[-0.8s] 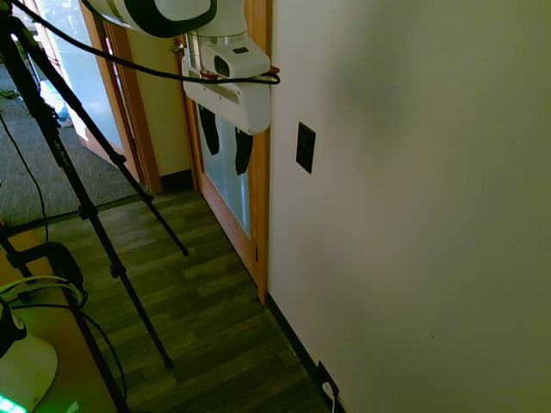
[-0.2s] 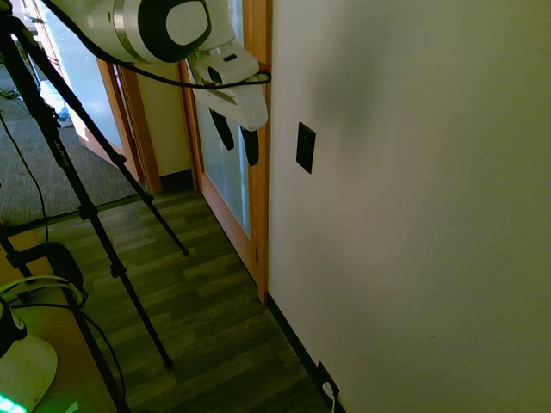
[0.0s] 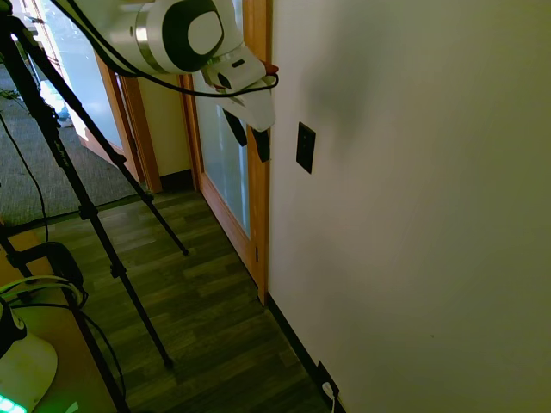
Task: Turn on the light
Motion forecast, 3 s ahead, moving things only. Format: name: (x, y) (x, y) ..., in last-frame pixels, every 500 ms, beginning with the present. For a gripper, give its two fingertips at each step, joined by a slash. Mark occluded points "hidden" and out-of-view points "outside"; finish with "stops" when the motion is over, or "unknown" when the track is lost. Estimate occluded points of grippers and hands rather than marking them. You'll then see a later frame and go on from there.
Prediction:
robot gripper: (244, 145)/(265, 162) (263, 147)/(284, 163) (282, 148)/(303, 165) (290, 152)/(307, 167) (293, 154)/(303, 162) (297, 148)/(302, 151) (300, 137)/(304, 139)

